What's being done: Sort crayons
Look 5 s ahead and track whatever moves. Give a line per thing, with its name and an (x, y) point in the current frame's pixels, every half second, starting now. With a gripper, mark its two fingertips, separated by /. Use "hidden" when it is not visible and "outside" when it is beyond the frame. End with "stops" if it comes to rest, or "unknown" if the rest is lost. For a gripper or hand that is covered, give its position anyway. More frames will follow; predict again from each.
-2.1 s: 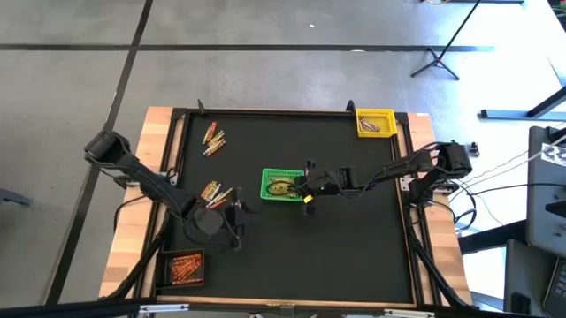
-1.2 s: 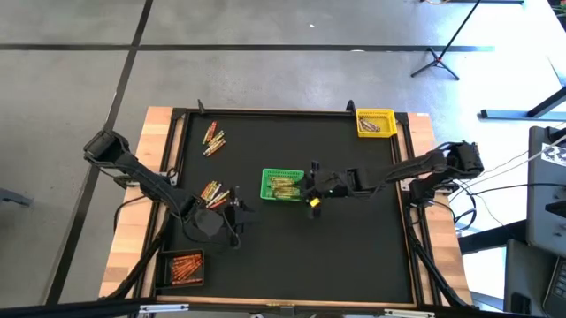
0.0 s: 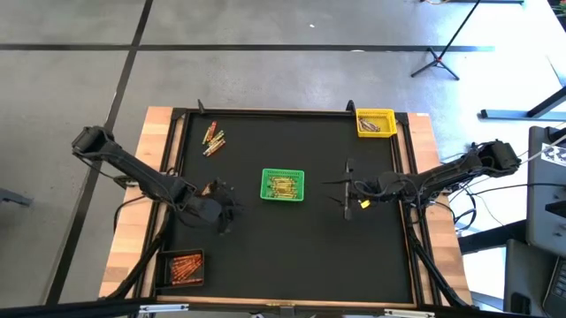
orange crayon: hidden hidden hidden hidden hidden hidden (252, 215) (270, 218) (237, 243) (190, 268) (188, 269)
left gripper: (235, 194)/(237, 208) (228, 194)/(230, 206) (220, 194)/(223, 205) (218, 199)/(221, 206) (218, 201)/(220, 205) (231, 207)/(233, 210) (253, 213)/(254, 217) (274, 216)/(274, 219) (239, 241)/(238, 245) (191, 265)/(189, 269) (194, 261)/(189, 271)
right gripper: (321, 183)/(324, 195) (320, 184)/(324, 196) (318, 185)/(324, 197) (318, 185)/(321, 197) (317, 185)/(321, 197) (318, 186)/(322, 201) (313, 191)/(319, 208) (299, 203)/(310, 219) (296, 206)/(308, 222) (300, 195)/(307, 214) (299, 192)/(303, 210)

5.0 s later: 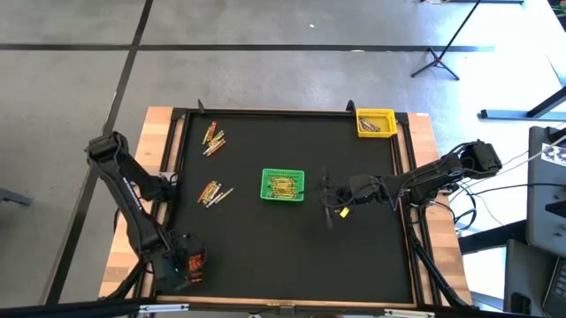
gold crayon: (225, 195) (225, 195) hidden (225, 195) (225, 195) hidden hidden (282, 185) stops
left gripper: (192, 263)/(187, 273) (219, 228)/(216, 238) (228, 194)/(230, 203) (224, 190)/(227, 198) (230, 191)/(232, 195) (250, 187)/(252, 190) (265, 184)/(267, 189) (274, 182)/(276, 190) (243, 187)/(245, 197) (223, 195)/(226, 202) (218, 199)/(221, 204)

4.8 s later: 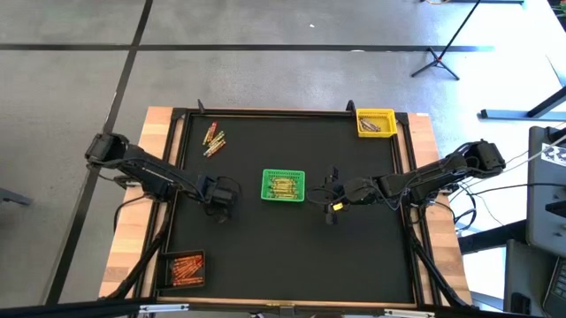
silver crayon: hidden hidden hidden (284, 207) (288, 207) hidden hidden hidden hidden hidden (370, 125)
left gripper: (215, 200)/(218, 205) (224, 197)/(226, 201) (252, 200)/(253, 203) (285, 205)/(285, 209) (286, 204)/(285, 213) (273, 205)/(273, 216) (254, 197)/(258, 208) (253, 200)/(256, 211) (241, 196)/(245, 206) (227, 191)/(232, 199) (217, 188)/(222, 195)
right gripper: (309, 188)/(310, 203) (311, 188)/(313, 204) (305, 191)/(310, 211) (295, 197)/(302, 218) (292, 206)/(293, 210) (307, 191)/(307, 194) (345, 135)/(344, 138) (363, 125)/(361, 127) (352, 135)/(350, 141) (334, 150)/(331, 160) (323, 162)/(320, 174)

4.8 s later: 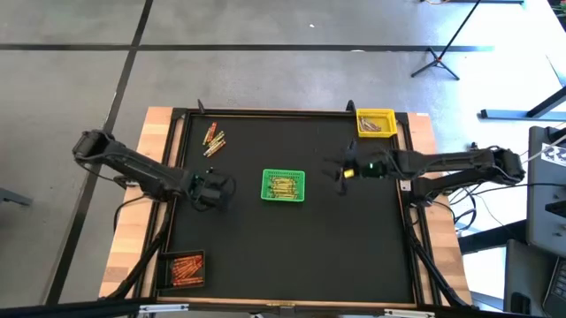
silver crayon: hidden hidden (213, 193) hidden hidden (271, 216) (283, 215) stops
left gripper: (218, 187)/(224, 195) (214, 188)/(220, 195) (212, 189)/(217, 195) (219, 189)/(222, 193) (243, 196)/(244, 199) (274, 215)/(274, 217) (285, 214)/(285, 217) (284, 217)/(284, 220) (284, 216)/(284, 221) (285, 214)/(284, 221) (286, 212)/(285, 222)
right gripper: (323, 159)/(320, 171) (322, 166)/(320, 179) (326, 156)/(323, 170) (329, 147)/(326, 165) (320, 178)/(320, 194) (307, 203)/(311, 219) (293, 214)/(301, 227) (290, 215)/(296, 229) (290, 215)/(294, 226) (289, 215)/(291, 222) (288, 216)/(289, 218)

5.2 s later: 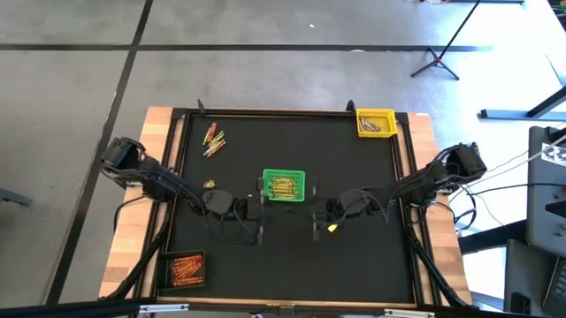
gold crayon: (206, 188) hidden (206, 188) (206, 188) (206, 188) (208, 188) (220, 185) (232, 183) (252, 182) (278, 184) (281, 184)
gold crayon: (208, 192) hidden (208, 192) (208, 192) (208, 192) (208, 193) (209, 193) (210, 193) (214, 195) (221, 197) (223, 198)
orange crayon: (202, 190) hidden hidden hidden (202, 192) (202, 192) (204, 193) (205, 194) (209, 196) (215, 198) (217, 198)
left gripper: (284, 207)/(284, 218) (255, 179)/(257, 191) (229, 176)/(235, 184) (221, 178)/(227, 186) (209, 183)/(215, 190) (207, 185)/(213, 190) (219, 183)/(223, 187) (230, 181)/(233, 185) (250, 180)/(252, 184) (272, 183)/(274, 187) (257, 183)/(261, 189)
right gripper: (291, 211)/(291, 214) (343, 149)/(342, 152) (363, 122)/(362, 125) (365, 122)/(363, 125) (353, 126)/(348, 137) (316, 157)/(320, 172) (315, 166)/(317, 181) (314, 176)/(315, 190) (313, 182)/(314, 195) stops

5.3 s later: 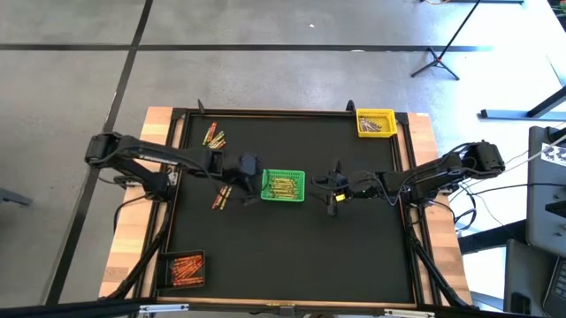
gold crayon: (225, 199) (225, 199) (225, 199) (228, 198) (244, 195) (270, 189) (283, 188) stops
orange crayon: (218, 199) (218, 199) (218, 199) (218, 199) (218, 199) (218, 199) (218, 199) (218, 199) (218, 199) (213, 197) (206, 195)
left gripper: (249, 183)/(253, 190) (224, 192)/(231, 196) (223, 195)/(229, 199) (227, 196)/(230, 199) (242, 193)/(245, 196) (267, 187)/(269, 191) (271, 185)/(274, 192) (245, 187)/(249, 194) (223, 192)/(230, 197) (213, 192)/(220, 196) (209, 190)/(215, 194)

